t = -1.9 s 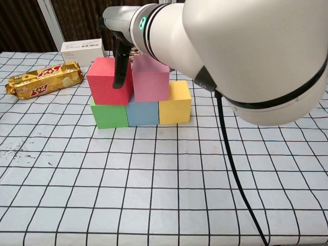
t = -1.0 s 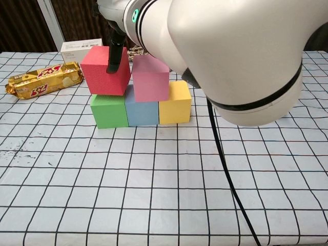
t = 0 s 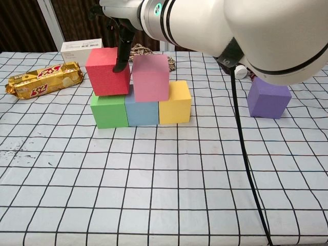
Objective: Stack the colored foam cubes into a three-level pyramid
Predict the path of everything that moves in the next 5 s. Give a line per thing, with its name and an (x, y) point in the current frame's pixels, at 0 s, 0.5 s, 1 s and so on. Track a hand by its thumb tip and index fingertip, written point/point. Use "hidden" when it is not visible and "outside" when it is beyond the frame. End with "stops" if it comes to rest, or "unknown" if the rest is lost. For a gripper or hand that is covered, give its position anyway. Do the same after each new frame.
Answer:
red foam cube: (108, 71) (108, 72) (111, 77) (114, 78) (113, 79) (114, 79) (114, 79) (114, 79) (114, 79) (113, 76) (114, 79)
right robot hand: (117, 70)/(112, 50) (117, 71)/(113, 51) (119, 76)/(115, 56) (122, 77)/(118, 54) (121, 79)/(117, 56) (122, 80)/(117, 56) (119, 80)/(110, 37) (115, 83)/(108, 53) (114, 81)/(111, 57) (114, 78)/(111, 55) (115, 81)/(111, 57)

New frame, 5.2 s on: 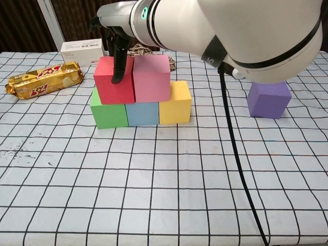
right robot hand: (116, 81)/(112, 57) (115, 80)/(112, 56) (116, 82)/(112, 57) (115, 81)/(111, 57) (115, 81)/(110, 57) (117, 81)/(112, 56) (118, 81)/(113, 56) (118, 82)/(112, 57) (116, 81)/(106, 46) (128, 67)/(114, 21) (173, 55)/(158, 5)

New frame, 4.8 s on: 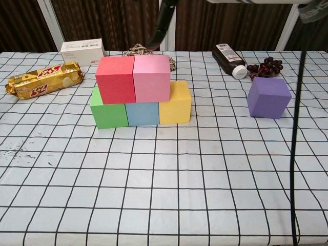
yellow foam cube: (174, 103) (174, 103) (174, 103) (174, 103) (174, 103) (174, 103) (174, 103) (172, 103) (169, 103) stops
right robot hand: (149, 48)/(136, 0) (209, 64)/(192, 13) (219, 89)/(204, 45) (204, 97)/(192, 57) (202, 96)/(192, 57) (197, 98)/(187, 60) (192, 98)/(181, 60) (190, 99)/(177, 61) (187, 98)/(175, 60) (186, 99)/(173, 62) (186, 98)/(177, 60)
left robot hand: outside outside (17, 104)/(19, 49) (48, 109)/(53, 60) (67, 111)/(69, 66) (71, 110)/(73, 66) (74, 111)/(75, 68) (81, 111)/(82, 69) (86, 111)/(87, 71) stops

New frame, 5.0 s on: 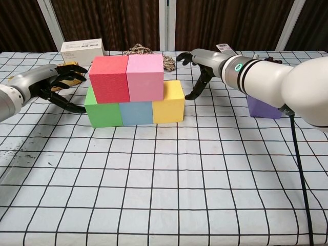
purple foam cube: (269, 98) (269, 98) (269, 98) (269, 98) (268, 98) (267, 93) (221, 26) (153, 12) (121, 30) (124, 39) (121, 35)
right robot hand: (187, 98)/(177, 60) (206, 80)/(195, 39) (240, 54)/(232, 9) (279, 87)/(267, 34) (278, 108)/(262, 64) (272, 99)/(269, 70) (229, 27)/(224, 20) (161, 12)/(157, 0) (127, 32)/(124, 7) (129, 40)/(125, 15) (125, 36)/(122, 12)
left robot hand: (85, 110)/(86, 71) (54, 102)/(54, 59) (8, 87)/(6, 36) outside outside outside outside outside outside outside outside

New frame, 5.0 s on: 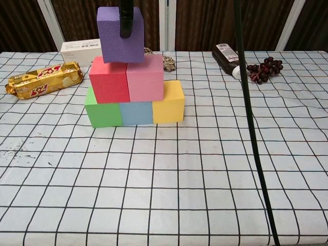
purple foam cube: (121, 34) (119, 39) (117, 40) (117, 43) (116, 43) (117, 45) stops
right robot hand: (125, 36)/(122, 11) (122, 41)/(120, 16) (119, 42)/(117, 17) (119, 45)/(117, 20) (118, 46)/(116, 20) (118, 48)/(116, 22) (118, 49)/(116, 23) (118, 50)/(116, 23) (119, 54)/(114, 18) (123, 44)/(116, 6) (183, 19)/(171, 0)

